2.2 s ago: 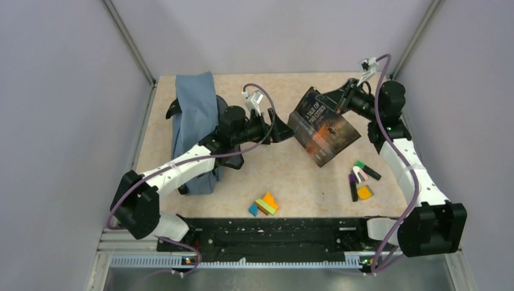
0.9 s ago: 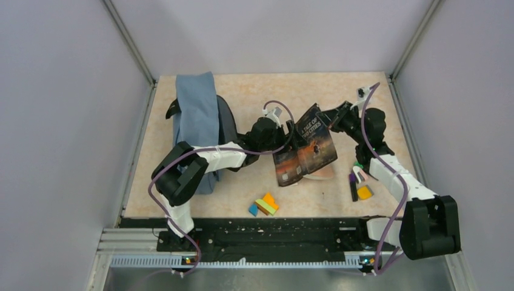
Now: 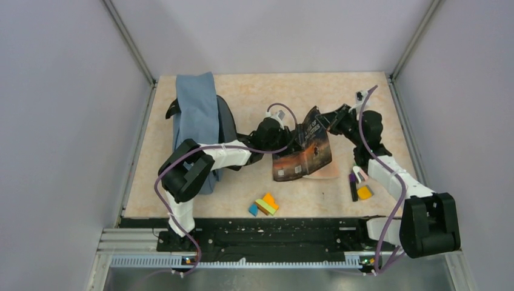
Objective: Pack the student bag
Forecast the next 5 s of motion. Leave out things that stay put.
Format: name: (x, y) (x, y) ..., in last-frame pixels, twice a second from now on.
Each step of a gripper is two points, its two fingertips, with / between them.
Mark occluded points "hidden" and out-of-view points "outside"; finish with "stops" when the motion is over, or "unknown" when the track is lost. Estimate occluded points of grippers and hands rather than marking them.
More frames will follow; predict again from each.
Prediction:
dark paperback book: (306, 148) (306, 135) (308, 146) (308, 154) (316, 159) (316, 160) (314, 159) (311, 160) (305, 157) (302, 152) (305, 162)
robot's left gripper: (302, 151)/(304, 150) (295, 136)/(296, 135) (292, 135)/(294, 135) (287, 142)/(301, 142) (284, 152)/(300, 151) (281, 162)/(297, 161) (281, 169)/(289, 168) (281, 169)/(287, 169) (280, 169)/(287, 168) (280, 147)/(295, 152) (276, 132)/(291, 147)
robot's right gripper: (316, 115)/(317, 115) (316, 101)/(316, 101) (313, 117)/(313, 117) (317, 120)/(318, 120) (319, 129)/(338, 132) (304, 152)/(319, 154) (303, 152)/(312, 153) (303, 151)/(308, 151) (305, 152)/(308, 151) (308, 140)/(310, 139) (306, 143)/(308, 142)

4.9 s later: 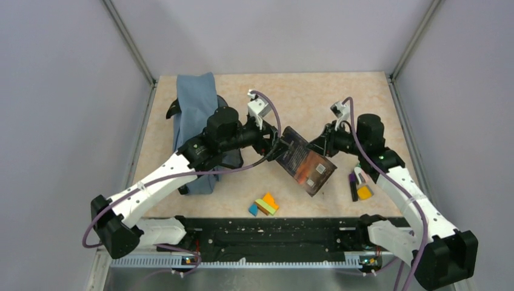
dark paperback book: (305, 161) (304, 168) (303, 174) (301, 176) (298, 177) (297, 178) (297, 180) (302, 177) (315, 161) (300, 139) (256, 125)
robot's left gripper: (277, 132)/(291, 147) (276, 140)/(290, 156) (275, 139)/(293, 146) (277, 146)/(296, 144) (281, 149)/(295, 147) (284, 142)/(285, 142) (287, 144)/(288, 144) (287, 144)/(290, 144) (285, 110)/(304, 115) (249, 71)/(274, 79) (167, 80)/(199, 80)
robot's right gripper: (306, 145)/(308, 143) (305, 151)/(307, 149) (304, 158)/(306, 156) (301, 158)/(304, 156) (297, 161)/(299, 158) (295, 162)/(297, 159) (289, 169)/(299, 159) (292, 167)/(295, 165) (315, 151)/(319, 150) (299, 128)/(303, 127) (253, 113)/(256, 112)

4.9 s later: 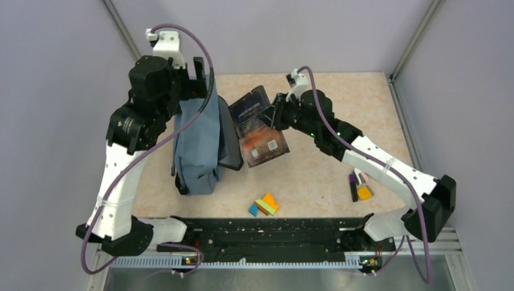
dark paperback book: (259, 126) (235, 117) (223, 106) (220, 108) (220, 122) (221, 126) (222, 126) (222, 125) (221, 129) stops
robot's left gripper: (173, 76)/(204, 77) (174, 104)/(193, 103) (177, 103)/(179, 102) (175, 103)/(176, 103) stops
robot's right gripper: (257, 114)/(260, 114) (227, 105)/(230, 105) (221, 90)/(224, 90) (220, 95)/(223, 96) (212, 102)/(216, 101) (219, 106)/(224, 106) (206, 114)/(230, 109) (217, 102)/(241, 97) (205, 126)/(208, 125) (201, 129)/(205, 128) (206, 128)/(209, 128)

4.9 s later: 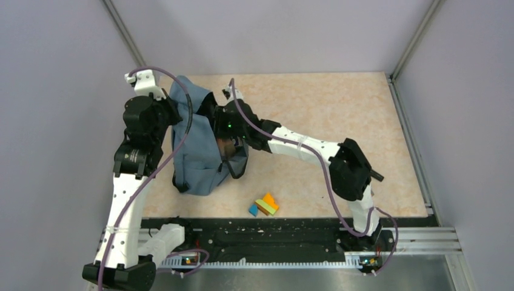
dark paperback book: (222, 133) (221, 128) (221, 126) (222, 124) (221, 124) (219, 125) (221, 125) (222, 126) (223, 133) (232, 139) (257, 145)
blue-grey backpack: (205, 137) (205, 137) (204, 137) (204, 137) (203, 137) (202, 137) (202, 138) (202, 138) (199, 140) (205, 140) (230, 137)
robot's left gripper: (173, 102)/(174, 102) (171, 102)/(172, 101) (171, 102)/(172, 102) (170, 102)/(171, 102) (170, 102)/(172, 102) (169, 102)/(171, 102) (170, 102)/(171, 102) (182, 101)/(183, 101) (189, 104)/(190, 104) (198, 105)/(199, 105) (246, 102)/(247, 102)
robot's right gripper: (205, 129)/(209, 129) (214, 123)/(217, 123) (212, 121)/(232, 118) (259, 106)/(280, 107) (253, 134)/(265, 141) (238, 140)/(248, 151) (238, 141)/(247, 154) (238, 145)/(246, 158) (228, 140)/(233, 150) (226, 141)/(229, 144) (231, 120)/(232, 120)

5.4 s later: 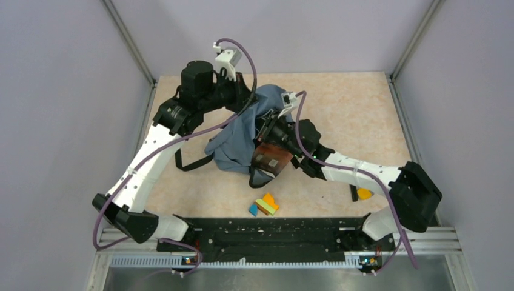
dark paperback book: (275, 150) (264, 148) (253, 146) (244, 144) (241, 142) (233, 139) (233, 134) (233, 130) (228, 129) stops
blue-grey backpack: (249, 135) (236, 132) (223, 129) (213, 127) (212, 127) (213, 127) stops
robot's left gripper: (256, 97)/(257, 97) (216, 90)/(216, 90) stops
robot's right gripper: (242, 120)/(243, 119) (260, 111)/(278, 106) (270, 142)/(285, 145) (248, 140)/(258, 145) (250, 138)/(252, 139) (234, 134)/(236, 134) (242, 125)/(244, 127) (245, 112)/(246, 114) (227, 115)/(229, 116) (228, 117)/(243, 121) (250, 125)/(266, 126)

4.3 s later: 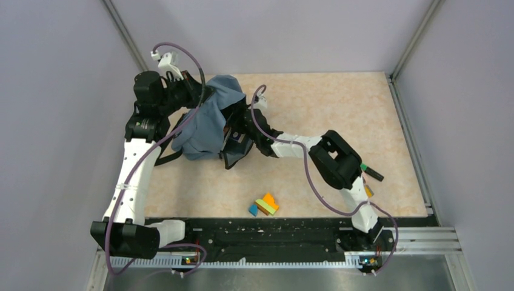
dark paperback book: (226, 129) (227, 129) (228, 129) (228, 129) (236, 130) (240, 129) (241, 131) (246, 126) (258, 120) (263, 127) (267, 134)
blue-grey backpack: (213, 122) (214, 123) (215, 124) (216, 125) (222, 121) (226, 121) (225, 123) (232, 124) (245, 124) (247, 126) (249, 133)
robot's left gripper: (213, 89)/(214, 89) (212, 90)/(213, 90) (212, 91)/(213, 90) (211, 91)/(212, 91) (223, 78)/(224, 78) (225, 81)/(226, 81) (224, 85)/(225, 85) (223, 86)/(224, 86) (259, 86)/(260, 86) (246, 85)/(247, 85) (248, 101)/(258, 105)
robot's right gripper: (220, 114)/(229, 118) (248, 118)/(263, 120) (245, 137)/(257, 138) (249, 140)/(249, 140) (267, 43)/(267, 43) (274, 118)/(289, 117) (251, 145)/(264, 146) (258, 140)/(258, 141) (283, 73)/(283, 73) (295, 116)/(311, 118) (284, 146)/(296, 148)

